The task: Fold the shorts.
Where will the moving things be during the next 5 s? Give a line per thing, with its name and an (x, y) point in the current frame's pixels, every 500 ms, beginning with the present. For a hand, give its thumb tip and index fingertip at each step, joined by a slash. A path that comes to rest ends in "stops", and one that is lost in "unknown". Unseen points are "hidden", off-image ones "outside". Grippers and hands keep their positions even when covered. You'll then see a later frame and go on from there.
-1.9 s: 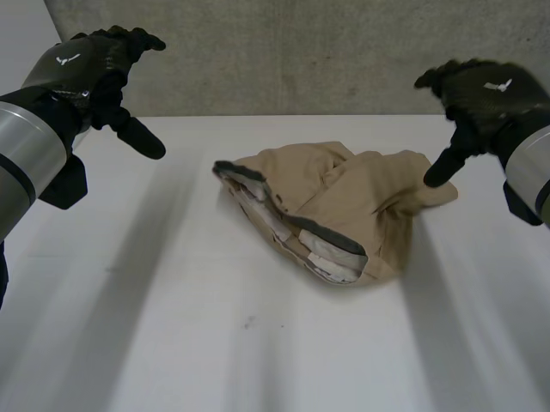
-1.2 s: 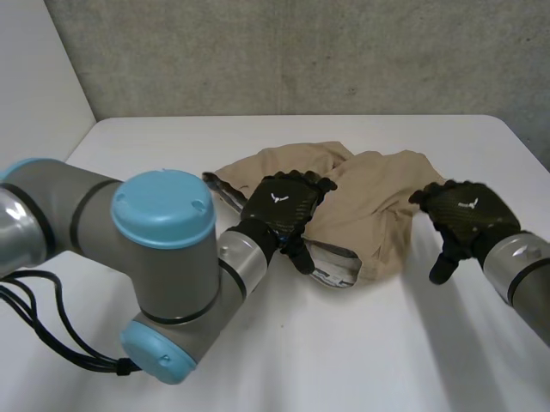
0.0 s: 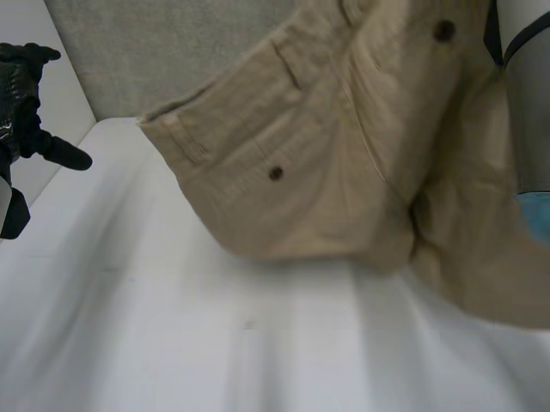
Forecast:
khaki shorts: (370, 146) (438, 279) (443, 249) (447, 223) (392, 234) (338, 245) (305, 251) (305, 249) (311, 247) (320, 248) (329, 230)
left black-gloved robot hand: (88, 163)/(58, 55) (190, 230)/(197, 134) (278, 309)/(298, 222) (276, 300)/(286, 249) (264, 274)/(272, 234) (251, 249)/(258, 220) (242, 235)/(247, 211) (237, 236)/(242, 211) (224, 246)/(235, 209) (213, 271)/(229, 224) (207, 234)/(213, 214)
right black-gloved robot hand: outside (462, 133)/(462, 99) (445, 89)/(448, 45) (447, 51)/(464, 4) (416, 151)/(417, 90) (385, 250)/(371, 176) (361, 317)/(336, 247) (355, 317)/(332, 273) (378, 290)/(363, 262) (408, 275)/(396, 251) (433, 228)/(421, 202)

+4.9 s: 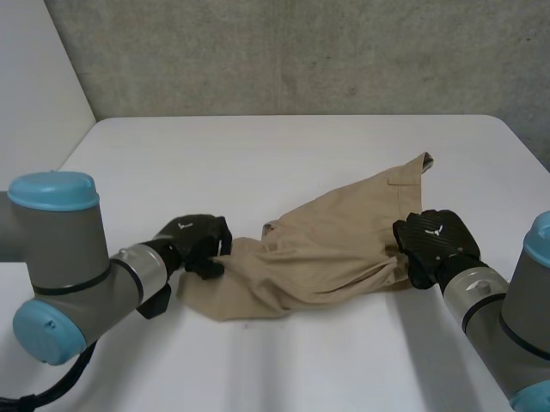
khaki shorts: (322, 249) (357, 154) (348, 206) (288, 133) (288, 188) (287, 230) (288, 223) (298, 221) (309, 219) (288, 158) (287, 192)
left black-gloved robot hand: (218, 270)/(226, 251) (162, 87)/(163, 62) (189, 121)/(192, 102) (156, 153)/(160, 129) (175, 210)/(179, 189) (189, 252)/(194, 234) (187, 232)/(191, 216) (197, 201)/(203, 182) (207, 169)/(214, 148) (174, 161)/(179, 138) (170, 197)/(174, 176)
right black-gloved robot hand: (412, 272)/(400, 248) (517, 53)/(505, 17) (437, 100)/(425, 76) (404, 117)/(390, 88) (392, 233)/(375, 189) (384, 319)/(366, 268) (395, 281)/(384, 256) (413, 227)/(402, 203) (432, 173)/(420, 151) (409, 145)/(399, 120) (413, 195)/(402, 172)

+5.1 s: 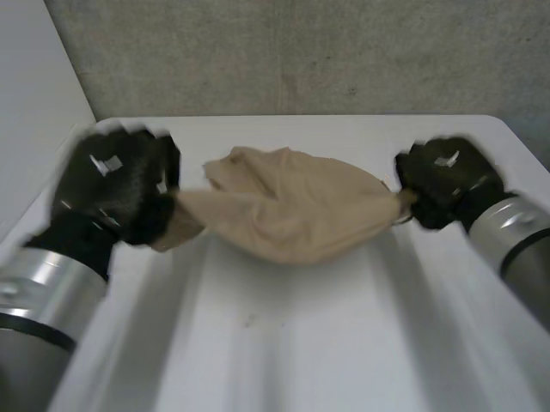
khaki shorts: (288, 203) (311, 274) (314, 30) (290, 230) (293, 235) (286, 235) (284, 233) (288, 253) (297, 288) (294, 288) (292, 287)
left black-gloved robot hand: (170, 206)/(174, 186) (192, 179)/(195, 161) outside (205, 284)/(210, 265) (198, 261)/(202, 243) (185, 256)/(189, 238) (182, 257)/(186, 239) (189, 312)/(195, 291) (201, 403)/(213, 378) (203, 298)/(216, 267) (199, 240)/(208, 221)
right black-gloved robot hand: (415, 209)/(404, 187) (424, 198)/(412, 176) outside (401, 247)/(388, 227) (408, 303)/(394, 273) (407, 327)/(391, 281) (406, 297)/(394, 267) (424, 299)/(411, 278) (454, 326)/(437, 307) (446, 320)/(430, 301) (442, 316)/(427, 297)

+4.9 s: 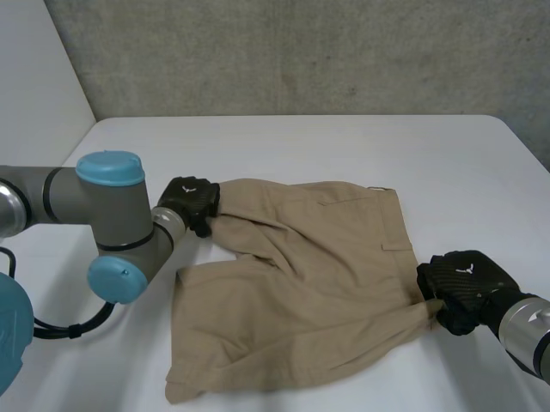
khaki shorts: (293, 288) (287, 286) (286, 286) (286, 286) (286, 286) (286, 286) (285, 288) stops
left black-gloved robot hand: (206, 233)/(215, 214) (172, 269)/(182, 249) (190, 237)/(199, 203) (204, 244)/(213, 220) (209, 249)/(220, 225) (215, 254)/(227, 230) (196, 265)/(206, 241) (176, 276)/(186, 253) (156, 292)/(173, 252) (183, 391)/(207, 338) (185, 408)/(205, 374)
right black-gloved robot hand: (442, 316)/(427, 297) (442, 317)/(427, 299) (442, 318)/(427, 299) (443, 317)/(429, 299) (443, 317)/(429, 299) (443, 317)/(429, 299) (440, 320)/(424, 303) (437, 324)/(420, 307) (435, 327)/(415, 310) (432, 313)/(418, 296) (433, 310)/(419, 292)

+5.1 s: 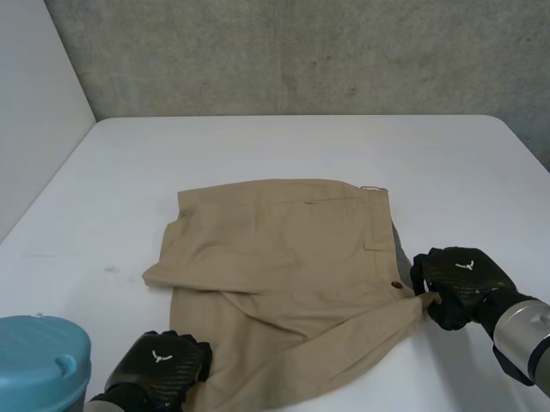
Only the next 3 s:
khaki shorts: (282, 290) (287, 292) (286, 295) (287, 297) (291, 306) (294, 314) (297, 319)
left black-gloved robot hand: (184, 407)/(203, 379) (163, 339)/(176, 305) (198, 410)/(217, 380) (204, 410)/(223, 386) (183, 410)/(201, 383) (163, 409)/(179, 380) (150, 408)/(166, 379)
right black-gloved robot hand: (433, 310)/(419, 292) (455, 294)/(438, 277) (441, 307)/(424, 292) (442, 311)/(426, 295) (458, 328)/(440, 311) (474, 346)/(453, 326) (484, 356)/(461, 336)

